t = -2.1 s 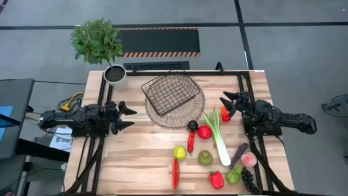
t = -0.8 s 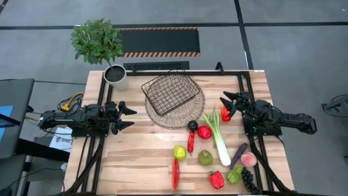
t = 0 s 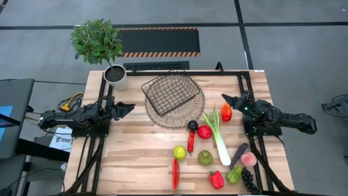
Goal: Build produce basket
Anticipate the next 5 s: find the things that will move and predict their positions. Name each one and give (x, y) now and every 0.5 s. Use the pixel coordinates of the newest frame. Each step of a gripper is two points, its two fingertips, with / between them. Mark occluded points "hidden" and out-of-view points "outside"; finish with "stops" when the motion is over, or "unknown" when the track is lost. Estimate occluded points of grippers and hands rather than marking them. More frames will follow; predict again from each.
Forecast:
robot's left gripper: (135, 104)/(135, 108) (134, 102)/(134, 104) (133, 100)/(129, 101) (131, 97)/(126, 100) (137, 96)/(133, 103) (131, 93)/(128, 99) (133, 100)/(136, 108) (138, 110)/(140, 118) (155, 133)/(154, 145) (167, 144)/(173, 154) (168, 156)/(176, 164)
robot's right gripper: (223, 93)/(222, 94) (222, 95)/(221, 96) (222, 96)/(220, 98) (237, 87)/(230, 87) (254, 81)/(247, 77) (228, 92)/(228, 88) (219, 113)/(227, 109) (219, 129)/(228, 126) stops

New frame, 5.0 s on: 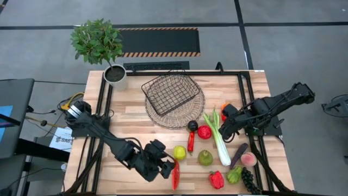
watermelon slice: (176, 174) (176, 174) (176, 174) (175, 174) (175, 171) (179, 152) (174, 95) (170, 75) (170, 78) (170, 82) (171, 83)
robot's left gripper: (168, 156)/(176, 164) (170, 160)/(179, 167) (168, 170)/(177, 175) (170, 173)/(172, 174) (173, 174)/(174, 175) (178, 154)/(179, 154) (169, 87)/(170, 88) (167, 71)/(168, 72) (168, 78)/(168, 79) (168, 82)/(169, 83) (169, 82)/(170, 84)
robot's right gripper: (220, 130)/(228, 124) (218, 130)/(226, 123) (216, 133)/(224, 126) (215, 133)/(223, 126) (215, 133)/(223, 127) (220, 137)/(226, 128) (221, 133)/(227, 125) (218, 127)/(225, 121) (216, 122)/(224, 117) stops

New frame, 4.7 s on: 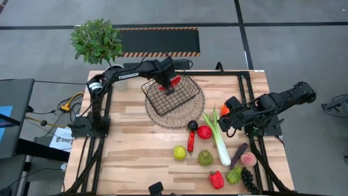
robot's left gripper: (169, 83)/(169, 84) (170, 83)/(170, 84) (169, 83)/(170, 84) (168, 82)/(171, 87) (172, 76)/(175, 81) (175, 101)/(175, 108) (177, 131)/(178, 147) (183, 144)/(183, 160) (182, 145)/(182, 160) (178, 147)/(179, 159) (177, 148)/(178, 158)
robot's right gripper: (216, 122)/(224, 117) (216, 122)/(224, 117) (216, 122)/(224, 117) (216, 122)/(224, 117) (216, 123)/(224, 118) (219, 130)/(226, 124) (224, 139)/(229, 131) (226, 143)/(231, 134) (224, 146)/(230, 137) stops

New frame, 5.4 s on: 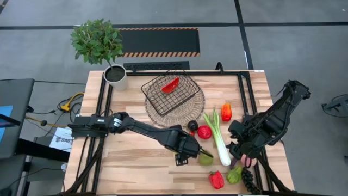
yellow-green apple: (178, 148) hidden hidden hidden (177, 88) (177, 89) stops
robot's left gripper: (180, 139)/(183, 151) (182, 117)/(186, 128) (182, 83)/(188, 92) (176, 78)/(182, 85) (177, 82)/(182, 90) (177, 81)/(183, 91) (178, 84)/(184, 94) (180, 78)/(187, 89) (184, 76)/(191, 87) (187, 85)/(193, 97) (193, 98)/(199, 112)
robot's right gripper: (225, 148)/(230, 139) (226, 148)/(230, 139) (225, 146)/(230, 137) (223, 143)/(229, 135) (221, 140)/(228, 133) stops

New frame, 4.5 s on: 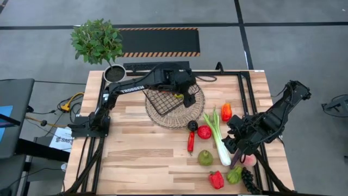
robot's left gripper: (187, 85)/(193, 97) (193, 98)/(199, 112) (196, 128)/(200, 146) (195, 132)/(200, 149) (197, 132)/(202, 149) (204, 135)/(208, 153) (206, 139)/(207, 159) (191, 129)/(188, 151) (184, 119)/(180, 141) (184, 133)/(177, 147) (173, 137)/(167, 149)
robot's right gripper: (221, 141)/(228, 134) (221, 141)/(227, 134) (221, 142)/(226, 134) (221, 142)/(226, 134) (221, 142)/(226, 134) (218, 141)/(223, 131) (213, 137)/(218, 127) (212, 123)/(214, 114) (224, 102)/(229, 95) (221, 109)/(226, 100) (225, 113)/(230, 105)

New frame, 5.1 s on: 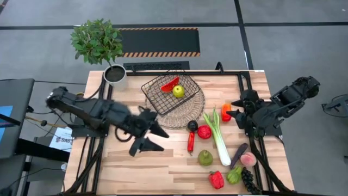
round red pomegranate: (204, 132) (204, 132) (204, 132) (204, 132) (204, 132) (204, 132) (204, 132) (207, 131) (207, 124) (206, 113) hidden
robot's left gripper: (168, 138)/(164, 150) (169, 135)/(170, 148) (192, 132)/(193, 146) (203, 127)/(204, 141) (208, 126)/(208, 139) (207, 126)/(207, 138) (206, 126)/(205, 138) (205, 127)/(206, 136) (212, 120)/(213, 130) (202, 98)/(205, 108) (169, 76)/(174, 85)
robot's right gripper: (225, 113)/(231, 104) (227, 116)/(234, 107) (228, 130)/(234, 120) (230, 134)/(235, 125) stops

